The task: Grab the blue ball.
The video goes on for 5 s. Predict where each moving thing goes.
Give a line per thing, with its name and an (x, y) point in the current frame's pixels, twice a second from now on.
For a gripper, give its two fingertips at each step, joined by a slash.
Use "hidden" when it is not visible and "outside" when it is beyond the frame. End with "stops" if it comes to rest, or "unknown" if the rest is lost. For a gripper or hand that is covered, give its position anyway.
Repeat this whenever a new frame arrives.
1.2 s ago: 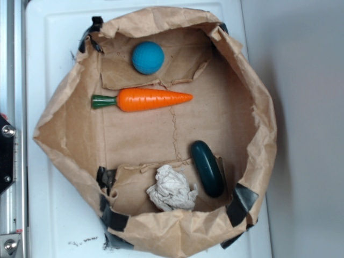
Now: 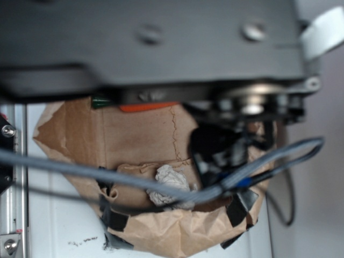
black robot gripper: (161, 48)/(210, 108) (134, 57)/(198, 108) (138, 63)/(203, 111) (150, 66)/(210, 112) (159, 66)/(210, 106) (144, 58)/(192, 93) (129, 50)/(176, 81) (130, 48)/(172, 75) (133, 49)/(169, 73) (135, 51)/(162, 68) (135, 52)/(162, 69)

